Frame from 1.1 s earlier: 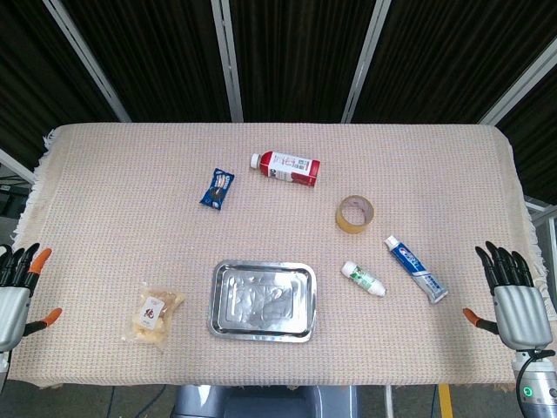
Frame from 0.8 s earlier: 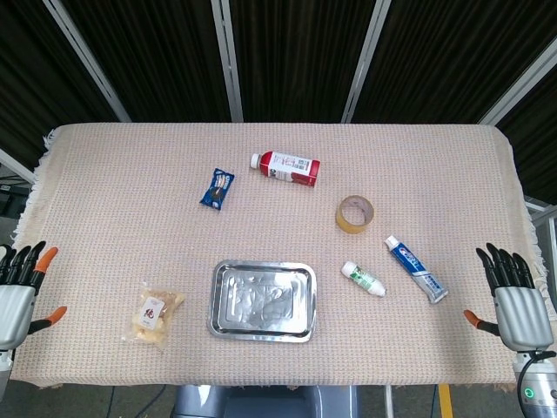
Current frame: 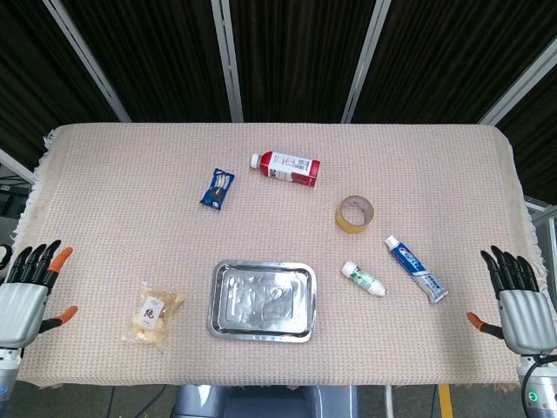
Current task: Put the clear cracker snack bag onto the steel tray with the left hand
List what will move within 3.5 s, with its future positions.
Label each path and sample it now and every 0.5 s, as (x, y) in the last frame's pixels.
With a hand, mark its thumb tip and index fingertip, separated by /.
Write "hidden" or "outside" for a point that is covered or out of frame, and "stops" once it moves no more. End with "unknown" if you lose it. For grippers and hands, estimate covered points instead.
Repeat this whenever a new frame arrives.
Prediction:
clear cracker snack bag: (154, 316) (154, 316) (155, 317) (160, 312) (189, 287) (231, 294) stops
left robot hand: (77, 307)/(71, 248) (119, 327)/(133, 269) (143, 343)/(163, 290) (160, 334)/(177, 296) (187, 307)/(206, 268) (228, 312)/(251, 263) (191, 295)/(201, 238) (120, 293)/(112, 238)

